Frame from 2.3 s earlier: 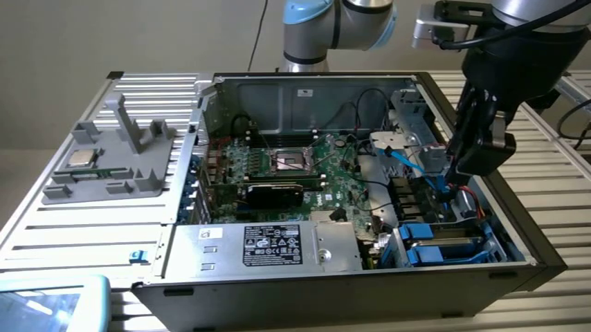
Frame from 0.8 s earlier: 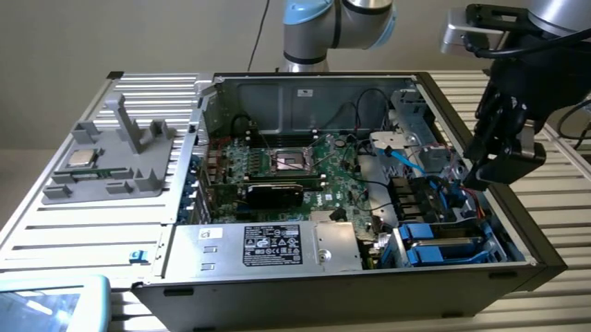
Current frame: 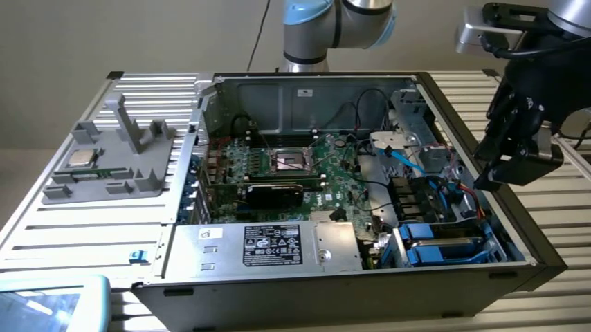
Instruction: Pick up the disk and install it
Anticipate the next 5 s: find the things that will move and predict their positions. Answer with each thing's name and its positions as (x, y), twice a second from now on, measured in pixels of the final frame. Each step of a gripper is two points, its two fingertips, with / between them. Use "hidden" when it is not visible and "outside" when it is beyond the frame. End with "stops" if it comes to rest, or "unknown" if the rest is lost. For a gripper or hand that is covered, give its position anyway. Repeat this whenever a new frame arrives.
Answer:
gripper: (483, 158)/(485, 185) (485, 160)/(487, 188) (486, 160)/(488, 189) (491, 162)/(493, 191) (490, 163)/(493, 192) (486, 163)/(490, 193) (491, 171)/(495, 203) (490, 172)/(494, 205) (485, 172)/(491, 205) (480, 172)/(490, 206) (476, 172)/(489, 206)

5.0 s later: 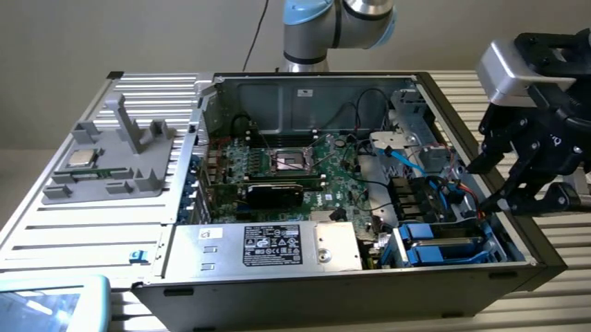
gripper: (476, 172)/(489, 206) (472, 173)/(488, 206) (469, 173)/(488, 207) (469, 175)/(489, 209) (473, 179)/(494, 214) (475, 182)/(497, 217) (474, 184)/(497, 219) (476, 187)/(500, 222) (476, 189)/(500, 225) (475, 194)/(498, 229) (474, 197)/(497, 232)

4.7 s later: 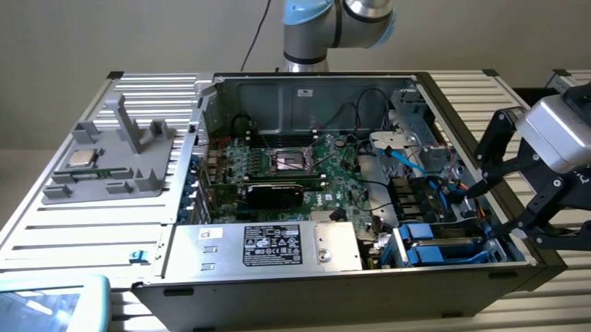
gripper: (474, 196)/(498, 231) (473, 198)/(496, 233) (474, 200)/(497, 235) (475, 202)/(498, 237) (474, 204)/(497, 239) (471, 206)/(493, 240) (468, 204)/(490, 238) stops

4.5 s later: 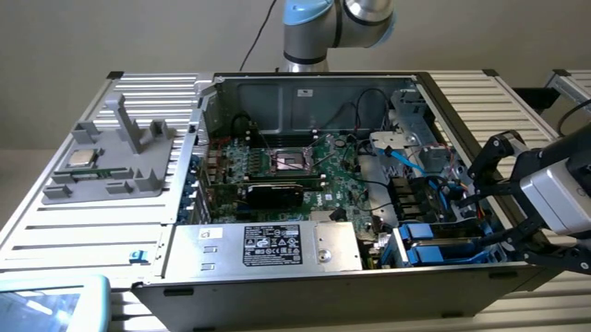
gripper: (466, 205)/(487, 238) (465, 205)/(486, 238) (465, 207)/(485, 238) (465, 210)/(482, 236) (465, 211)/(481, 236) (465, 211)/(481, 236) (468, 218)/(476, 230) (470, 221)/(474, 226) (475, 213)/(479, 219) stops

